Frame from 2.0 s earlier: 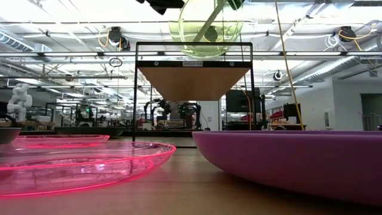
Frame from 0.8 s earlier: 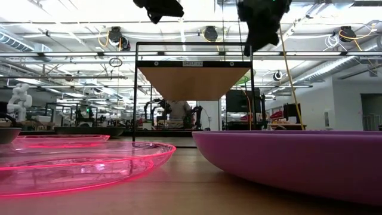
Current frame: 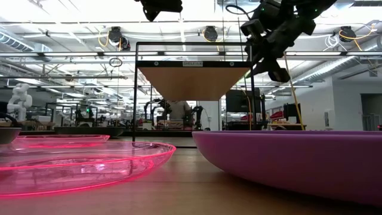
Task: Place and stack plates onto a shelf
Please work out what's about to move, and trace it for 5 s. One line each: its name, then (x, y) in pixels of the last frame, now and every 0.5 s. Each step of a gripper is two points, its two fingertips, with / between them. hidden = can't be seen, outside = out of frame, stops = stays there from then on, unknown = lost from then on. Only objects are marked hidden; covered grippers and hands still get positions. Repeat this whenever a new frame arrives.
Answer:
translucent yellow-green plate: (220, 73) hidden hidden hidden hidden hidden hidden (207, 52) (190, 60) (191, 62) (191, 63)
robot's left gripper: (182, 9)/(181, 4) (182, 12)/(182, 8) (181, 21)/(182, 17) (177, 55)/(182, 50) (175, 73)/(186, 64) (180, 80)/(191, 70) (185, 77)/(186, 76) (171, 56)/(171, 56) (162, 67)/(162, 66) (163, 69)/(163, 69) (162, 70)/(165, 68)
robot's right gripper: (243, 75)/(246, 78) (239, 72)/(240, 73) (233, 62)/(234, 62) (239, 66)/(240, 66) (244, 59)/(245, 60) (247, 61)/(247, 62) (247, 62)/(248, 62) (249, 60)/(250, 60) stops

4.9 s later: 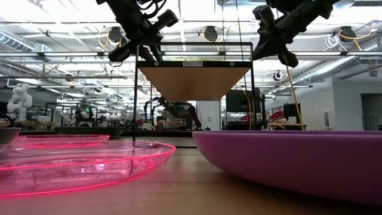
purple plate: (310, 161) (310, 161) (310, 161) (310, 161) (310, 161) (310, 161) (310, 161) (310, 161) (317, 129) (323, 97) (298, 45)
robot's left gripper: (162, 70)/(165, 68) (151, 69)/(154, 67) (139, 55)/(142, 53) (108, 45)/(109, 42) (93, 30)/(94, 27) (88, 23)/(89, 19) outside outside outside outside outside
robot's right gripper: (251, 60)/(252, 61) (253, 60)/(253, 61) (257, 48)/(257, 48) (271, 37)/(271, 37) (301, 27)/(301, 28) (330, 45)/(330, 56) (333, 103)/(323, 116) (336, 116)/(323, 129) (327, 128)/(319, 137) (328, 144)/(327, 144) (311, 108)/(311, 109)

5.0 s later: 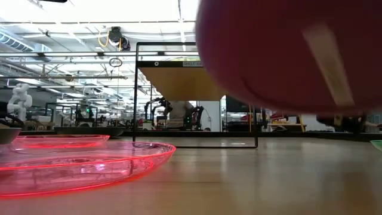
purple plate: (298, 45) (260, 14) hidden hidden (211, 5) (204, 24) (196, 44) (190, 60) hidden hidden hidden
robot's left gripper: outside (97, 13)/(98, 8) (98, 17)/(99, 12) (98, 12)/(98, 7) (107, 19)/(108, 15) (124, 26)/(125, 23) (128, 31)/(129, 28) (130, 31)/(131, 28) (132, 35)/(133, 32) stops
robot's right gripper: (311, 108)/(311, 109) (282, 36)/(282, 36) outside outside (237, 23)/(237, 23) (228, 42)/(228, 42) (215, 57)/(215, 57) (216, 77)/(216, 77) (218, 83)/(218, 83) (219, 85)/(220, 85) (218, 83)/(221, 85)

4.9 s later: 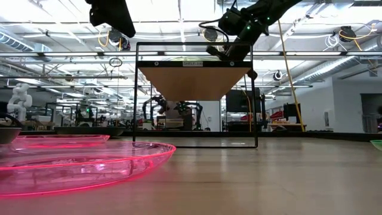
translucent green plate: (379, 145) (379, 145) (379, 145) (379, 145) (379, 145) (379, 145) (379, 145) (379, 145) (373, 138) (355, 115) (295, 34)
robot's left gripper: (134, 37)/(135, 34) (134, 37)/(135, 34) (137, 37)/(138, 35) (134, 35)/(135, 33) (132, 33)/(132, 30) (132, 33)/(132, 30) (133, 32)/(134, 29) (136, 29)/(137, 26) (137, 28)/(138, 26) (149, 6)/(150, 0) outside
robot's right gripper: (219, 84)/(221, 85) (235, 71)/(239, 73) (282, 42)/(285, 45) (298, 40)/(300, 44) (328, 74)/(325, 79) (363, 102)/(353, 108) outside/(369, 131) outside outside (371, 102)/(371, 102) (307, 24)/(307, 24)

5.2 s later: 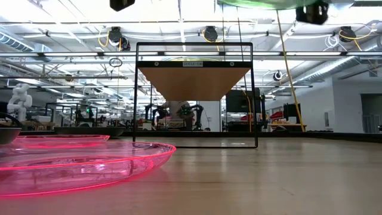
translucent green plate: (272, 2) (240, 2) (225, 1) (217, 1) (214, 1) (206, 1) (203, 12) (197, 29) (194, 39) (193, 45) (194, 49)
robot's left gripper: outside outside outside outside outside outside (173, 26)/(173, 26) (170, 36)/(171, 36) (164, 44)/(164, 44) (168, 46)/(168, 46) (168, 48)/(168, 48)
robot's right gripper: (276, 10)/(276, 10) outside outside outside outside outside outside stops

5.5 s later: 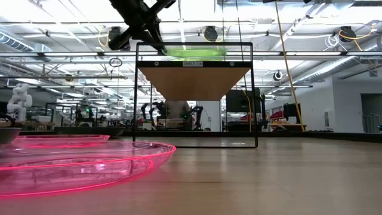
translucent green plate: (195, 54) (194, 58) (194, 62) stops
robot's left gripper: (166, 53)/(166, 53) (163, 61)/(167, 58) (158, 59)/(162, 56) (136, 60)/(140, 57) (116, 63)/(119, 60) (103, 75)/(106, 74) (100, 91)/(105, 89) (108, 102)/(113, 104) (102, 115)/(105, 118) (95, 129)/(99, 133) (96, 136)/(99, 139)
robot's right gripper: outside/(262, 1) outside/(263, 2) outside/(263, 3) outside/(265, 5) outside/(264, 4) outside/(265, 6) (262, 14)/(271, 19) (264, 29)/(270, 35) (266, 21)/(272, 30) (262, 14)/(270, 26) outside/(265, 15)

